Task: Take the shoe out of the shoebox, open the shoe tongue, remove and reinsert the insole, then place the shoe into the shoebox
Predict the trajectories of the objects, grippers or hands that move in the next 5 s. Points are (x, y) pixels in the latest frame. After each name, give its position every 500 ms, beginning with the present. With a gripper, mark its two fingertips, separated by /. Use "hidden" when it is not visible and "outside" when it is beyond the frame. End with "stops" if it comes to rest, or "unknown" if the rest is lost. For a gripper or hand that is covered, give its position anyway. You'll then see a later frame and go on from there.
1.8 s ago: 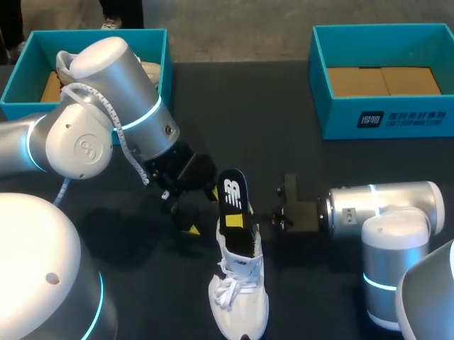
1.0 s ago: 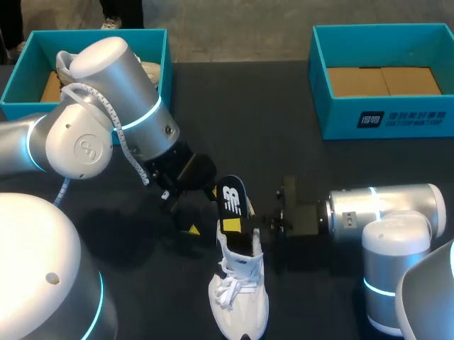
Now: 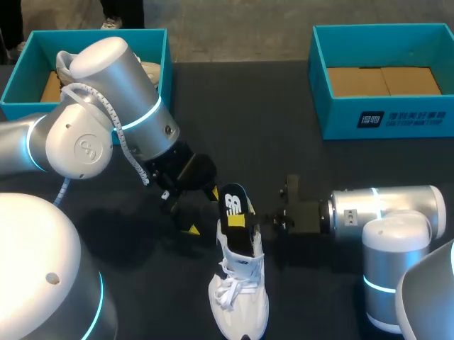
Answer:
black insole with white logo: (239, 248) (240, 254) (238, 254) (240, 254) (240, 263) (239, 261) (240, 259) (240, 266) stops

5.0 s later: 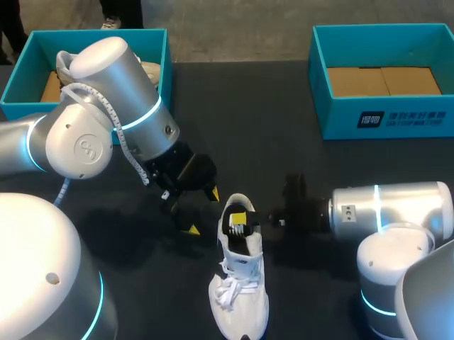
robot's left gripper: (213, 203)/(196, 233) (213, 203)/(196, 233) (213, 203)/(196, 233) (213, 203)/(196, 233) (213, 203)/(196, 233) (202, 200)/(186, 230) (183, 186)/(155, 212) (174, 182)/(146, 209) (168, 166)/(142, 191) stops
robot's right gripper: (233, 221)/(233, 221) (228, 221)/(233, 219) (226, 215)/(243, 204) (239, 211)/(256, 199) (255, 211)/(259, 208) (257, 211)/(257, 211) (248, 210)/(248, 210) (240, 208)/(240, 208) (230, 212)/(230, 212) (229, 216)/(229, 216) (236, 211)/(236, 211)

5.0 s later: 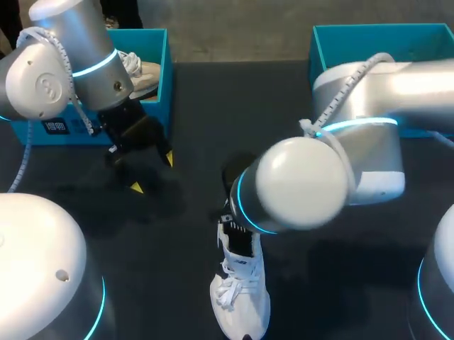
robot's right gripper: (236, 211)/(236, 211) (237, 209)/(237, 209) (237, 212)/(237, 212) (239, 215)/(239, 215) (240, 218)/(240, 218) (238, 219)/(238, 219) (238, 208)/(238, 208) (236, 212)/(236, 212) (239, 222)/(239, 222) (238, 215)/(238, 215) (237, 212)/(237, 212)

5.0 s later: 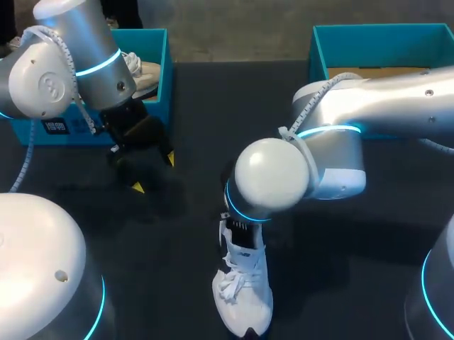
robot's right gripper: (237, 212)/(237, 212) (237, 220)/(237, 220) (240, 233)/(240, 233) (236, 217)/(236, 217) (238, 220)/(238, 220) (239, 223)/(239, 223) (238, 209)/(238, 209) (238, 217)/(238, 217) (238, 221)/(238, 221) (243, 231)/(243, 231) (241, 241)/(241, 241)

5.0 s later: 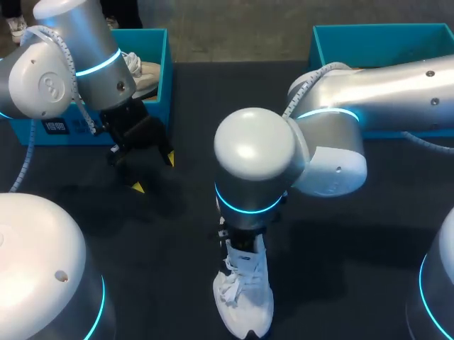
robot's right gripper: (241, 241)/(241, 241) (240, 239)/(243, 238) (228, 240)/(254, 234) (227, 239)/(266, 229) (228, 239)/(267, 228) (226, 245)/(266, 234) (223, 252)/(265, 243) (216, 253)/(260, 242) (217, 273)/(263, 258) (233, 280)/(255, 271) (232, 279)/(251, 271)

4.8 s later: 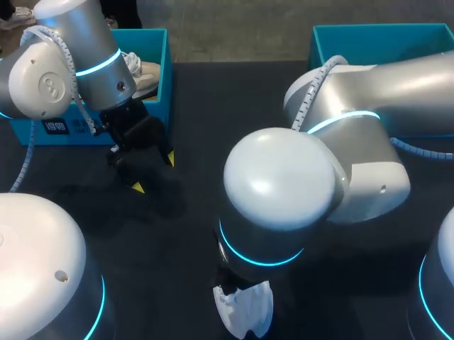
robot's right gripper: (233, 289)/(253, 281) (236, 266)/(249, 261) (238, 253)/(249, 249) (244, 251)/(255, 248) (236, 250)/(246, 248) (238, 242)/(246, 240) (229, 240)/(238, 238) (223, 225)/(246, 209) (230, 222)/(252, 186) (243, 211)/(251, 175) (239, 211)/(242, 175)

